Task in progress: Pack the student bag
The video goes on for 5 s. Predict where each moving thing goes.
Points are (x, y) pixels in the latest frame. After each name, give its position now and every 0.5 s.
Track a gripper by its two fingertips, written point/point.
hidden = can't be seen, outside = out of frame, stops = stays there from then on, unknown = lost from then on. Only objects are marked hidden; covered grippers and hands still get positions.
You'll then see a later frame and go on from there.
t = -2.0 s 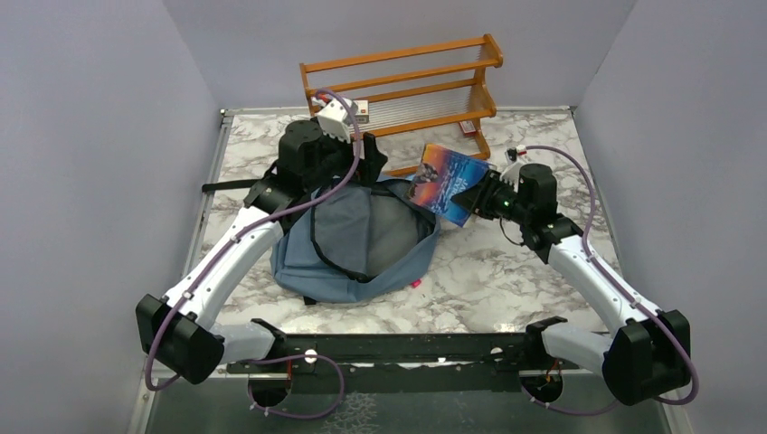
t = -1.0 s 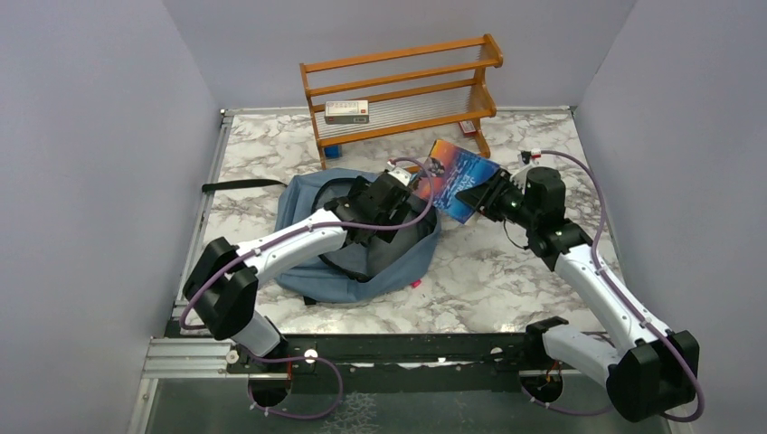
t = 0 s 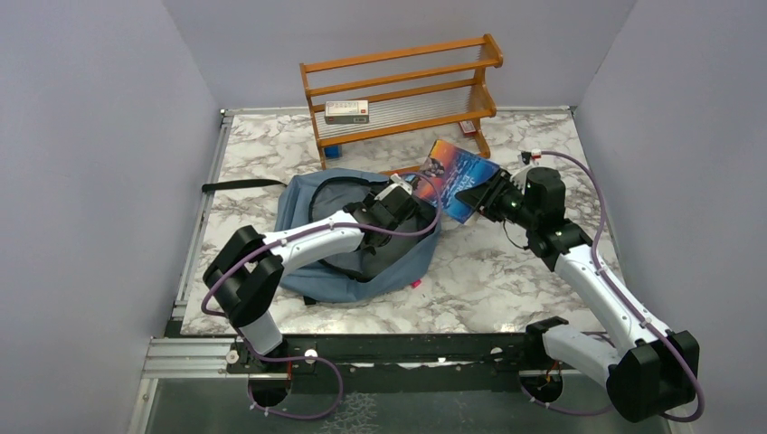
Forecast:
blue and orange book: (457, 181) (450, 190) (427, 199) (398, 217) (380, 207) (360, 209) (344, 216) stops
robot's left gripper: (354, 218)/(363, 224) (354, 209)/(354, 209) (348, 193)/(348, 193) (348, 193)/(348, 193) (349, 192)/(349, 192) (350, 191)/(350, 191) (347, 192)/(347, 192) stops
robot's right gripper: (458, 194)/(463, 197) (449, 200)/(453, 205) (430, 207)/(433, 212) (404, 222)/(408, 228) (382, 213)/(385, 218) (352, 215)/(356, 219) (331, 216)/(335, 220) (326, 216)/(332, 220) (330, 211)/(345, 218) (344, 203)/(363, 207) (366, 204)/(385, 205)

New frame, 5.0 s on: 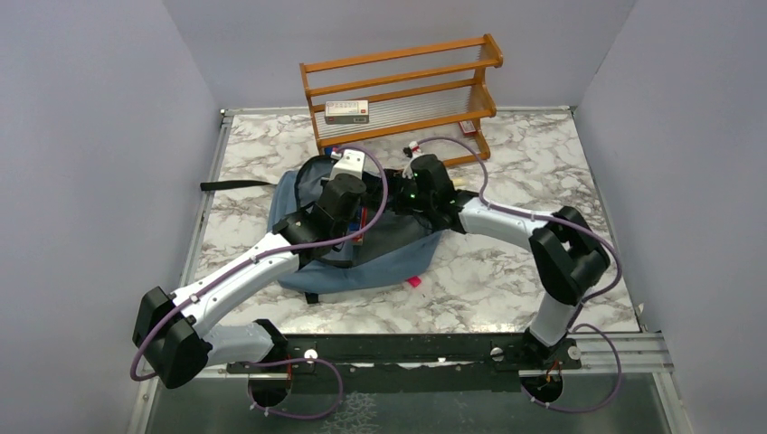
robot's left gripper: (346, 197)/(346, 197) (332, 190)/(351, 192) (315, 204)/(350, 202) (308, 204)/(339, 198) (339, 202)/(353, 202) (382, 194)/(394, 198) (386, 183)/(405, 187) (340, 195)/(363, 194) (354, 237)/(377, 240) (354, 242)/(364, 245) (357, 234)/(357, 234)
robot's right gripper: (364, 205)/(384, 206) (386, 201)/(408, 198) (402, 219)/(424, 214) (400, 228)/(421, 222) (400, 228)/(421, 222) (415, 206)/(439, 201) (418, 208)/(441, 199) (393, 229)/(407, 219) (402, 223)/(418, 215) (404, 226)/(419, 219) (399, 238)/(410, 229)

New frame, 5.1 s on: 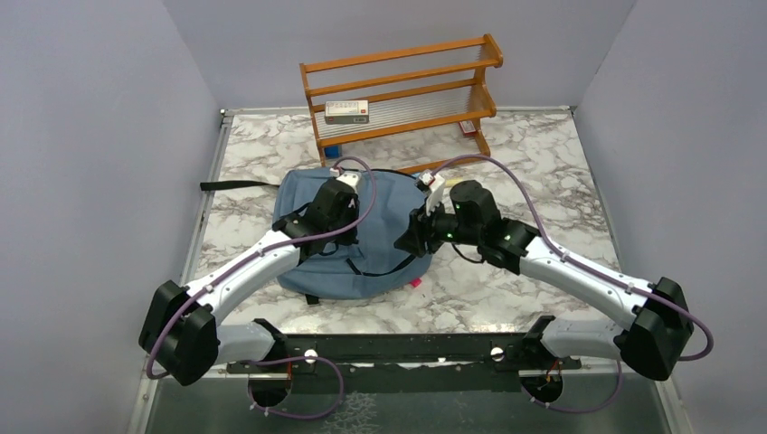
robot's left gripper: (355, 230)/(355, 230) (343, 220)/(343, 220) (343, 219)/(343, 219) (342, 219)/(342, 219) (343, 220)/(343, 220) (342, 221)/(342, 221) (342, 219)/(342, 219) (341, 219)/(341, 219) (340, 217)/(340, 217) (340, 215)/(340, 215) (332, 211)/(349, 214)
robot's right gripper: (395, 243)/(403, 236) (375, 257)/(380, 250) (349, 257)/(354, 250) (340, 259)/(347, 250) (338, 263)/(343, 255) (345, 259)/(345, 259) (354, 258)/(354, 258) (370, 265)/(370, 265) (395, 243)/(395, 243) (415, 217)/(415, 217) (413, 210)/(413, 210)

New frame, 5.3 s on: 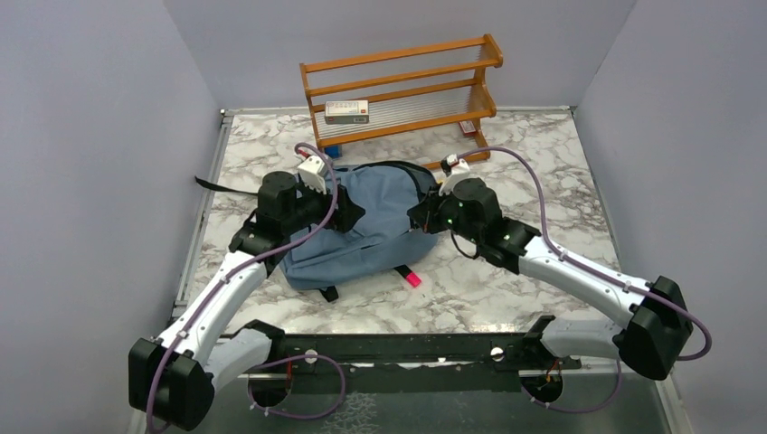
robot's left gripper: (341, 199)/(365, 210) (382, 218)/(398, 244) (393, 216)/(407, 241) (399, 239)/(399, 239) (393, 246)/(393, 246) (389, 247)/(389, 247) (381, 261)/(381, 261) (381, 251)/(388, 270) (395, 230)/(407, 249) (413, 260)/(424, 279) (410, 279)/(418, 293)
robot's right gripper: (411, 209)/(411, 209) (421, 201)/(421, 201) (424, 202)/(424, 202) (426, 203)/(426, 203) (435, 190)/(435, 190) (436, 180)/(436, 180) (456, 147)/(456, 147) (450, 179)/(457, 179) (436, 210)/(455, 215) (439, 232)/(448, 235) (448, 254)/(449, 254)

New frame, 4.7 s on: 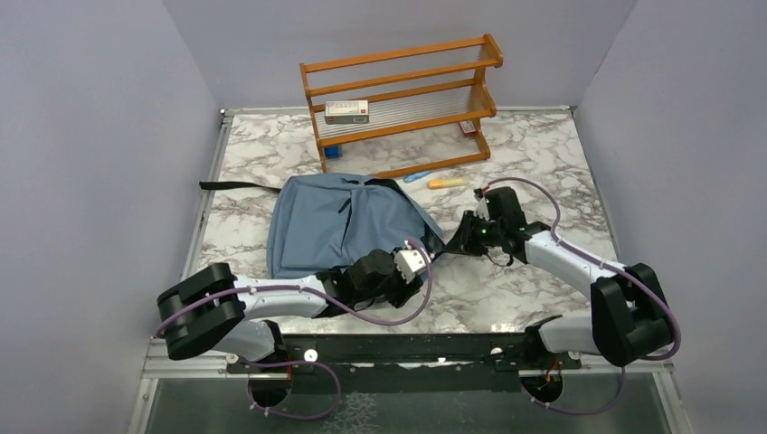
robot's right gripper: (446, 248)/(449, 249) (449, 250)/(451, 251) (442, 232)/(448, 231) (420, 243)/(427, 240) (421, 248)/(431, 244) (425, 255)/(430, 252) (428, 252)/(428, 252) (431, 247)/(431, 247) (433, 246)/(434, 246) (430, 241)/(436, 239) (427, 247)/(433, 245)

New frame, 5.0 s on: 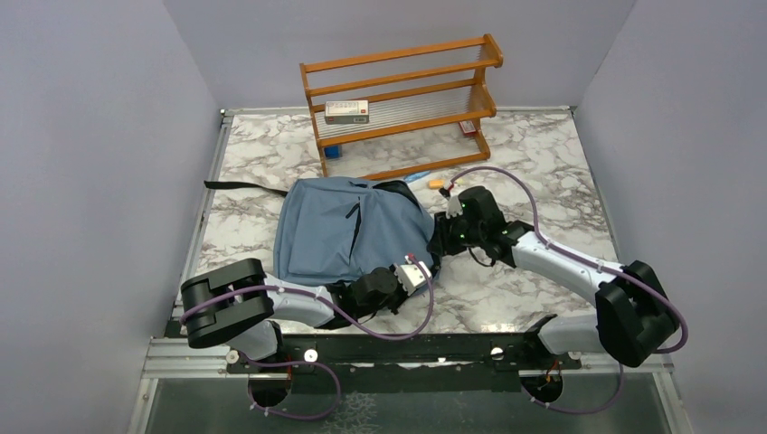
blue backpack: (355, 235) (355, 235) (356, 235) (356, 235) (357, 236) (362, 236) (381, 230) (400, 223) (416, 210) (429, 185) (441, 170)
robot's left gripper: (414, 287)/(416, 290) (414, 287)/(416, 290) (414, 287)/(416, 290) (414, 287)/(417, 290) (416, 290)/(417, 290) (418, 292)/(418, 292) (414, 290)/(414, 290) (432, 256)/(432, 256) (424, 220)/(424, 221) (419, 158)/(419, 158) (424, 118)/(424, 118)
robot's right gripper: (427, 247)/(433, 245) (429, 249)/(433, 248) (431, 255)/(434, 254) (434, 249)/(434, 249) (437, 239)/(437, 239) (436, 210)/(436, 210) (442, 187)/(442, 187) (462, 141)/(462, 141) (471, 115)/(471, 115) (474, 75)/(474, 75) (498, 65)/(498, 65)

